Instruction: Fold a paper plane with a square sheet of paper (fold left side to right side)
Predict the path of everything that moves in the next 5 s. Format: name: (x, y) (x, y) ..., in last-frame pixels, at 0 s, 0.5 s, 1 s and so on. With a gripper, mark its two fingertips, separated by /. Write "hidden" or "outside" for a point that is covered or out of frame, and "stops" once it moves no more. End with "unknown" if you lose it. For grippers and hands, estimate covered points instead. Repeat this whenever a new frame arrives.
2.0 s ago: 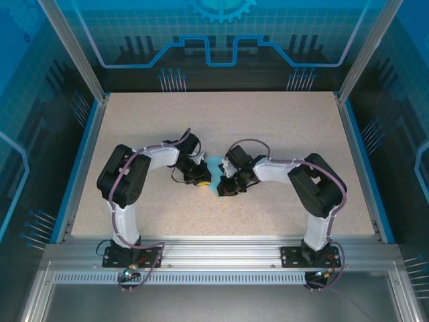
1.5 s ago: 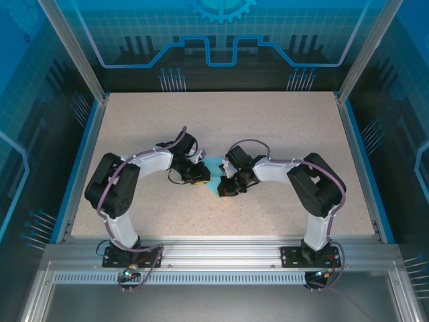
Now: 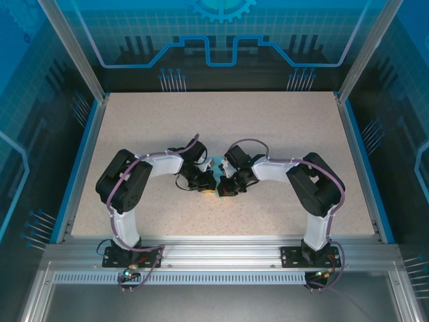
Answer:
robot's left gripper: (212, 191)/(214, 190) (204, 184)/(205, 184) (196, 178)/(197, 178) (200, 178)/(202, 177) (208, 182)/(210, 182) (209, 183)/(210, 182) (209, 183)/(211, 182) (193, 168)/(204, 165) (189, 177)/(200, 171) (194, 178)/(203, 172) (200, 177)/(205, 174)
robot's right gripper: (220, 196)/(221, 196) (220, 196)/(220, 196) (220, 196)/(220, 196) (220, 196)/(220, 196) (220, 196)/(220, 196) (222, 199)/(222, 199) (226, 203)/(226, 203) (223, 176)/(230, 174) (218, 178)/(221, 177) stops

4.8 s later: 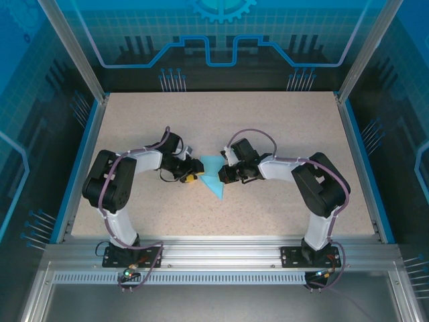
robot's left gripper: (197, 178)/(204, 173) (202, 176)/(205, 174) (204, 171)/(207, 169) (206, 169)/(208, 167) (206, 169)/(208, 168) (205, 169)/(208, 167) (196, 165)/(205, 158) (193, 167)/(198, 162) (203, 175)/(208, 172) (206, 175)/(212, 171) (207, 175)/(213, 171)
robot's right gripper: (220, 177)/(220, 177) (221, 173)/(228, 171) (209, 187)/(220, 181) (211, 189)/(220, 185) (212, 189)/(220, 185) (215, 190)/(219, 188) stops

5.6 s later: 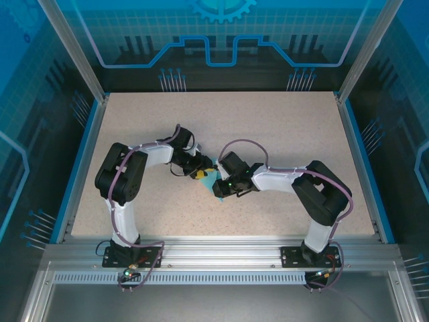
robot's right gripper: (216, 192)/(219, 191) (219, 175)/(225, 175) (216, 176)/(221, 177) (215, 177)/(218, 177) (216, 177)/(217, 177) (220, 179)/(221, 179) stops

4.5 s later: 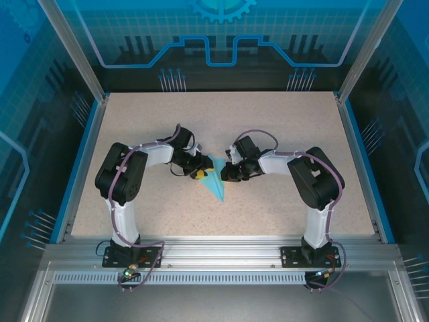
robot's left gripper: (206, 175)/(213, 171) (207, 169)/(210, 168) (217, 167)/(217, 167) (215, 171)/(215, 170) stops
robot's right gripper: (222, 179)/(223, 179) (222, 179)/(223, 179) (223, 179)/(223, 179) (223, 179)/(223, 179) (223, 179)/(223, 179) (222, 175)/(226, 175) (214, 185)/(216, 185) (214, 189)/(216, 189) (217, 195)/(220, 195) (218, 197)/(220, 196) (218, 198)/(220, 198)

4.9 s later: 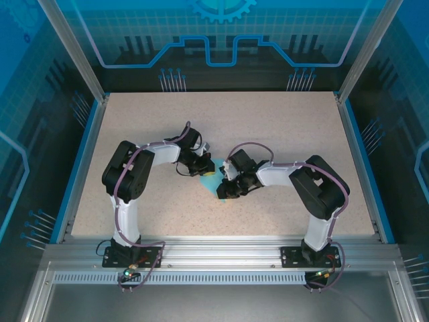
robot's left gripper: (214, 173)/(214, 173) (214, 174)/(214, 174) (214, 174)/(214, 174) (214, 174)/(214, 174) (214, 174)/(214, 174) (214, 171)/(214, 171) (218, 179)/(218, 179) (218, 185)/(218, 185) (218, 185)/(218, 185) (217, 181)/(217, 181) (213, 172)/(213, 172)
robot's right gripper: (218, 198)/(220, 198) (221, 202)/(223, 202) (226, 208)/(227, 208) (218, 188)/(219, 188) (221, 191)/(221, 191) stops

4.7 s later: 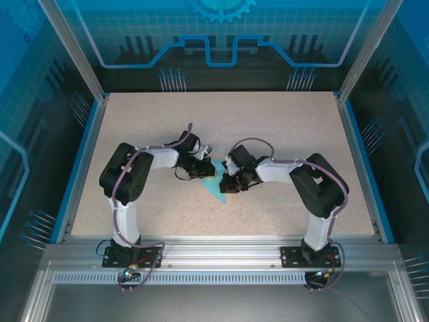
light blue folded paper: (214, 178) (214, 177) (214, 177) (214, 177) (215, 176) (215, 176) (215, 176) (215, 176) (216, 178) (219, 167) (222, 148)
robot's left gripper: (215, 175)/(215, 175) (213, 170)/(213, 170) (208, 162)/(208, 162) (208, 159)/(208, 159) (197, 150)/(199, 149) (192, 162)/(198, 158) (205, 174)/(211, 171) (210, 174)/(216, 171) (214, 172)/(221, 169) (221, 168)/(222, 167) (224, 147)/(224, 147)
robot's right gripper: (222, 192)/(222, 192) (222, 192)/(222, 192) (222, 192)/(222, 192) (222, 191)/(222, 191) (221, 190)/(222, 190) (224, 175)/(232, 175) (228, 173)/(236, 174) (233, 173)/(241, 174) (233, 174)/(242, 175) (234, 177)/(244, 178) (236, 172)/(248, 176)

